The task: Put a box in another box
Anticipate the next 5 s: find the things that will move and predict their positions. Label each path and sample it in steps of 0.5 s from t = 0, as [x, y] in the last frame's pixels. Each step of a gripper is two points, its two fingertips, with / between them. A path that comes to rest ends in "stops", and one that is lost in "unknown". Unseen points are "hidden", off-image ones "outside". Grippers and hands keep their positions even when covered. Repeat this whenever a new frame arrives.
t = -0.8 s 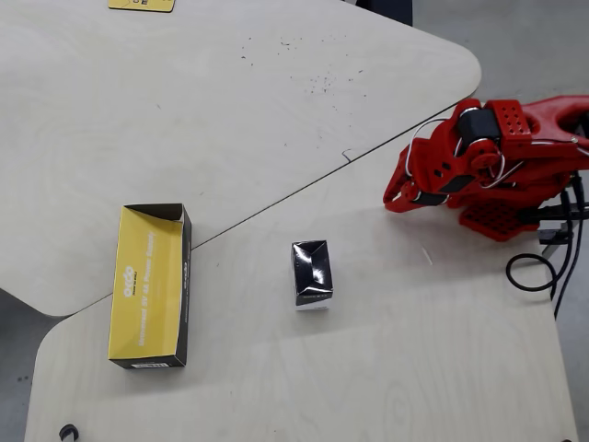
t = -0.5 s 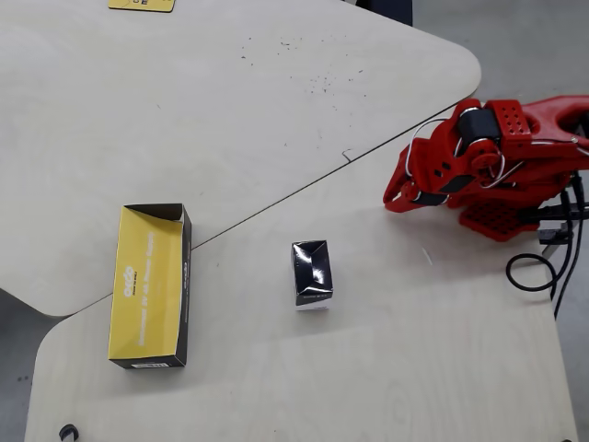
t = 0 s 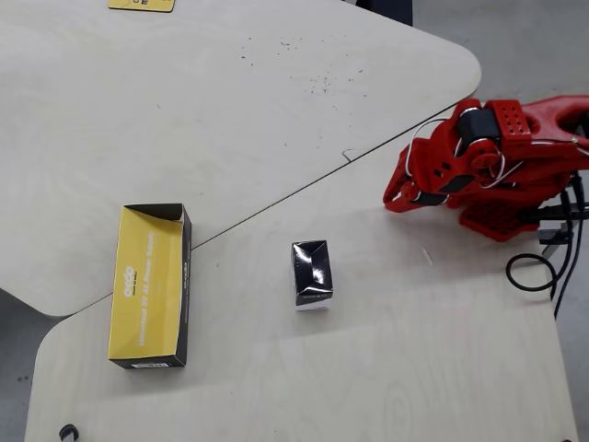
gripper: [386, 205]/[386, 205] [386, 205]/[386, 205] [386, 205]/[386, 205] [386, 205]/[386, 205] [386, 205]/[386, 205] [381, 204]/[382, 207] [358, 141]/[347, 151] [312, 192]/[261, 180] [337, 221]/[284, 214] [359, 262]/[305, 269] [339, 277]/[290, 285]

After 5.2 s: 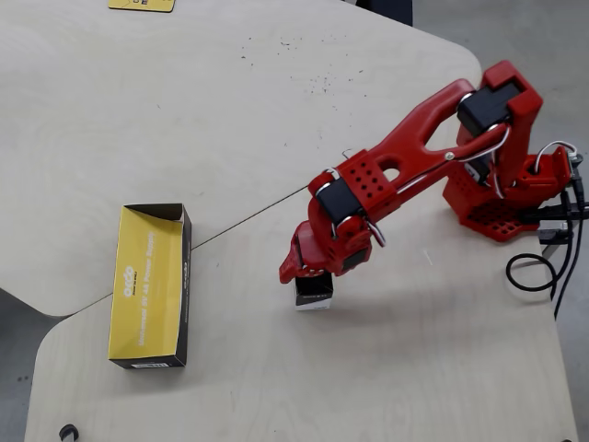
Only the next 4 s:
small black and white box: [312, 274] [312, 271] [252, 239] [197, 257] [157, 271] [157, 274] [157, 289] stops
gripper: [334, 275]/[287, 283] [324, 267]/[297, 270] [265, 234]/[236, 236] [181, 247]/[154, 250] [166, 268]/[140, 273] [171, 264]/[134, 273] [223, 226]/[172, 248] [341, 196]/[339, 201] [369, 205]/[369, 205]

